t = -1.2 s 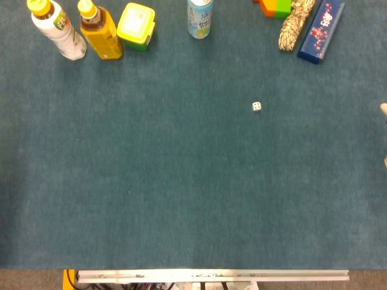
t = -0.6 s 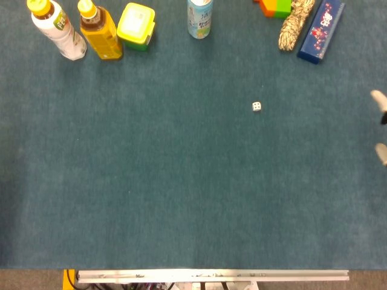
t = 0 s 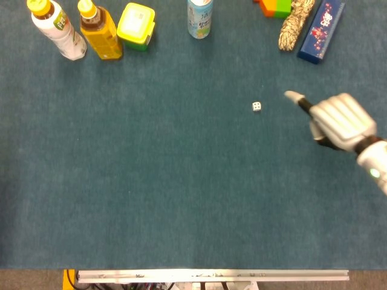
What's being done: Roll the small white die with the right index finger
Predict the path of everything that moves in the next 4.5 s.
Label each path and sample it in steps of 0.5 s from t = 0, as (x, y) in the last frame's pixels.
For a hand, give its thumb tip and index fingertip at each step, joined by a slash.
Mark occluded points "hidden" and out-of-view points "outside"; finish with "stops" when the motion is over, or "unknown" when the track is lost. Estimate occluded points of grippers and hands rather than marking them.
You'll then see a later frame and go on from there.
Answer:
small white die: (256, 106) (256, 106) (257, 106) (260, 107) (266, 109) (266, 109) (266, 111) (268, 120) (270, 127) (270, 127)
five-fingered robot hand: (313, 123)/(286, 93) (274, 124)/(250, 102) (266, 124)/(244, 105) (276, 123)/(255, 103) (292, 123)/(272, 100) (289, 120)/(269, 99) (285, 124)/(264, 103) (288, 137)/(265, 115) (302, 138)/(278, 113) (352, 123)/(338, 88)

